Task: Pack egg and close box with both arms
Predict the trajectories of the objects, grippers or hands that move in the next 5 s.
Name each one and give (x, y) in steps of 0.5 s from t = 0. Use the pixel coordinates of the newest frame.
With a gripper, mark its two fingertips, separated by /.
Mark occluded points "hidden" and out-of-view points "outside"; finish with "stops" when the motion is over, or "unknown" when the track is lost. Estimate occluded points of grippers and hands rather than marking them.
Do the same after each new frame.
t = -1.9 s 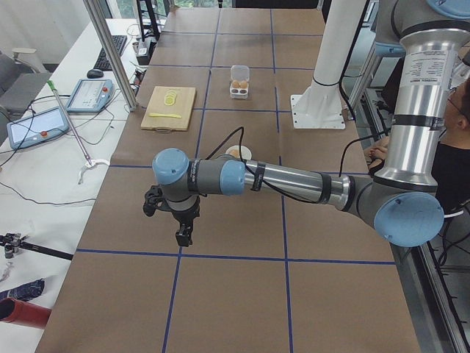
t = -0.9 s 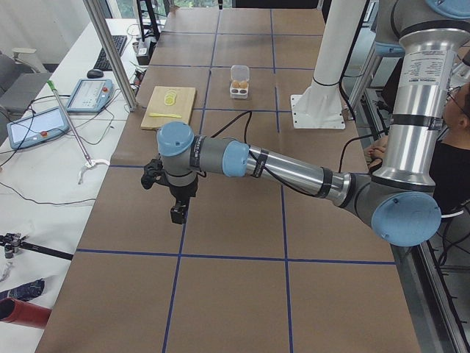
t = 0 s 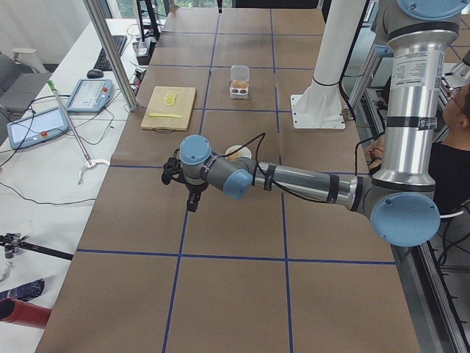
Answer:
brown egg: (234, 154) (233, 156) (233, 157) (233, 156) (233, 156) (233, 156) (233, 156) (233, 157) (232, 152) (231, 145) (229, 138)
robot's left gripper: (194, 209)/(201, 187) (220, 168)/(217, 149) (232, 153)/(224, 138) (233, 155)/(225, 144) (238, 159)/(230, 148) (239, 161)/(232, 151) (239, 162)/(232, 153) (239, 162)/(232, 153) (239, 162)/(233, 155) (239, 160)/(234, 153) (233, 140)/(229, 132)

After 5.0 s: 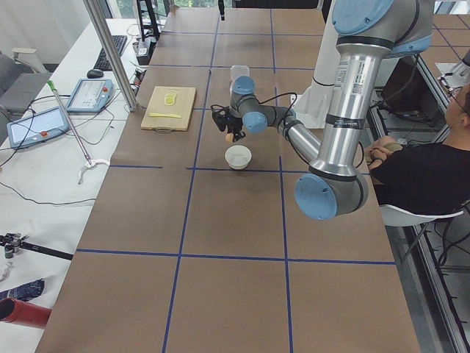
brown egg: (229, 138) (229, 110) (230, 92) (232, 89) (234, 86) hidden hidden hidden (236, 90) stops
robot's left gripper: (233, 139)/(229, 131) (226, 107)/(225, 99) (237, 93)/(237, 86) (242, 90)/(242, 84) (242, 92)/(242, 81) (233, 97)/(234, 83) (211, 113)/(215, 98) (186, 124)/(193, 108) (179, 127)/(187, 111) (174, 150)/(185, 134) (164, 198)/(179, 182)
robot's right gripper: (224, 20)/(223, 14) (223, 20)/(222, 14) (224, 20)/(222, 14) (224, 20)/(223, 15) (224, 20)/(222, 15) (224, 27)/(224, 21) (227, 45)/(228, 39) (236, 69)/(238, 63) (233, 74)/(237, 67) (219, 44)/(223, 39) (217, 13)/(218, 7)

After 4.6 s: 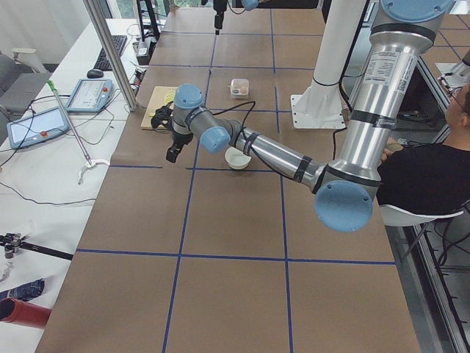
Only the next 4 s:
robot's left gripper: (173, 160)/(185, 144) (160, 211)/(177, 194) (167, 238)/(181, 216) (179, 236)/(186, 212) (178, 236)/(185, 211) (179, 241)/(186, 216) (179, 241)/(186, 216) (181, 245)/(188, 220) (191, 245)/(197, 220)
robot's right gripper: (218, 37)/(221, 31) (217, 9)/(218, 3) (221, 2)/outside (221, 2)/outside (220, 2)/outside (219, 4)/outside (219, 6)/(219, 1) stops

